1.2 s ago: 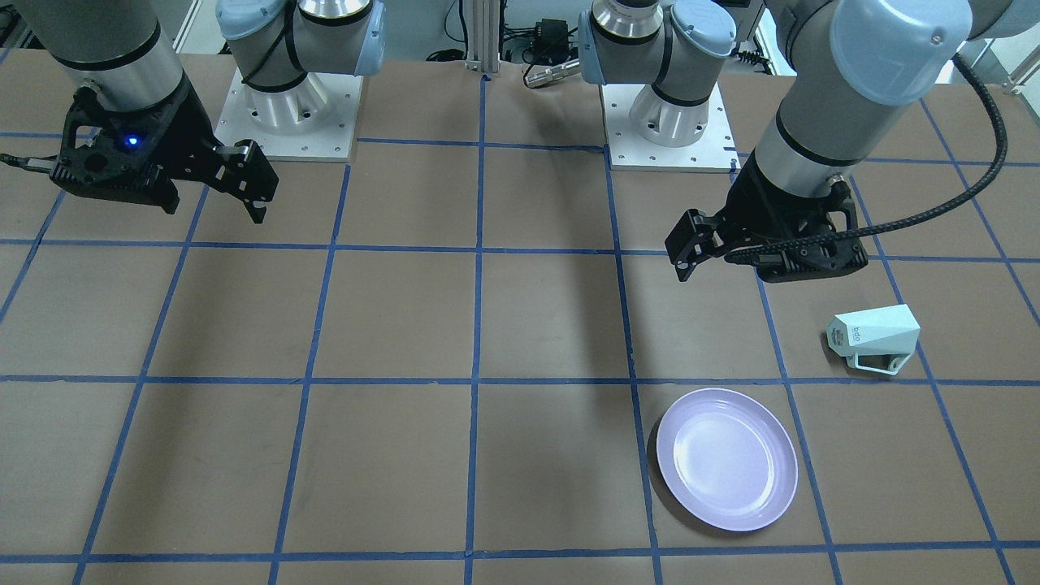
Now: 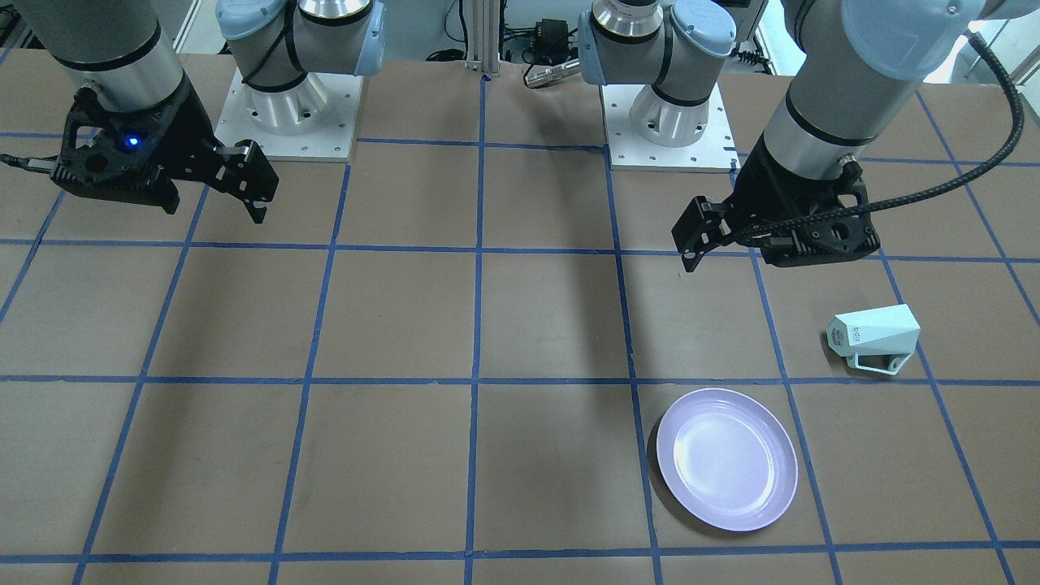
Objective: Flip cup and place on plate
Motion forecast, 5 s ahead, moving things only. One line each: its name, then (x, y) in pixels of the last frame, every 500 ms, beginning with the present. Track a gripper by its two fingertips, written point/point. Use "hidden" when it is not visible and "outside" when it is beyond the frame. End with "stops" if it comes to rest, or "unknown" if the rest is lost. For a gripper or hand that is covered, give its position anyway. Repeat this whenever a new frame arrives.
robot's left gripper: (761, 259)/(689, 267) (759, 259)/(688, 266) (779, 264)/(709, 274) (872, 276)/(803, 281) (951, 276)/(887, 276) (982, 282)/(927, 278) (975, 300)/(932, 291) (949, 320)/(914, 308) (921, 332)/(892, 320) (902, 335)/(877, 323) (886, 332)/(871, 325)

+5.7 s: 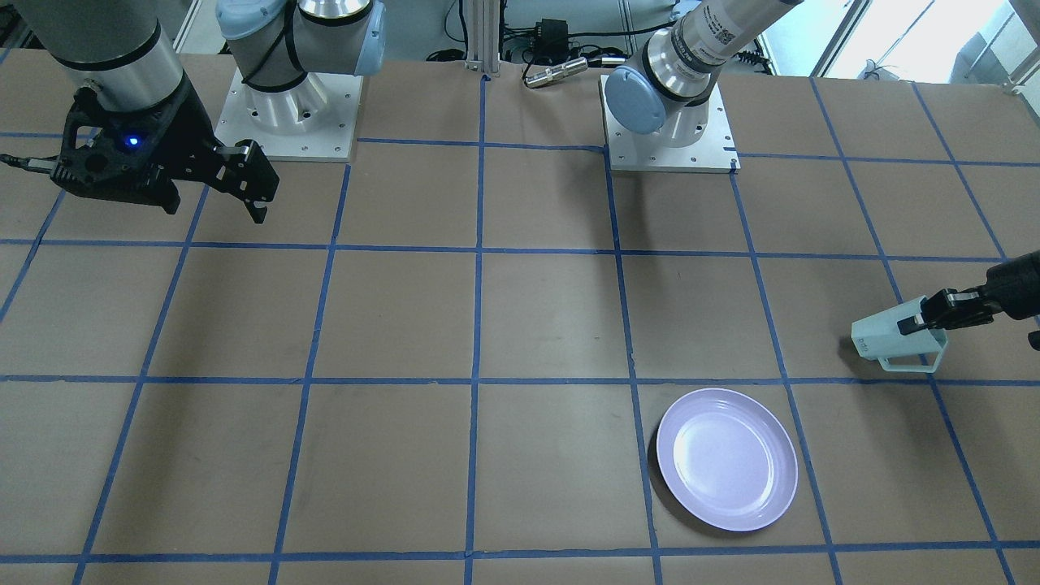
mint green cup: (899, 336) (930, 341) (904, 372) (843, 419) (798, 449) (778, 453) (757, 458) stops
robot's left gripper: (902, 330)/(900, 329) (929, 330)/(927, 330) (917, 359)/(914, 358) (836, 406)/(832, 405) (769, 432)/(765, 430) (745, 441)/(741, 439) (738, 444)/(735, 442) (746, 443)/(722, 434) (758, 411)/(693, 402) (787, 387)/(711, 381) (799, 341)/(721, 343)

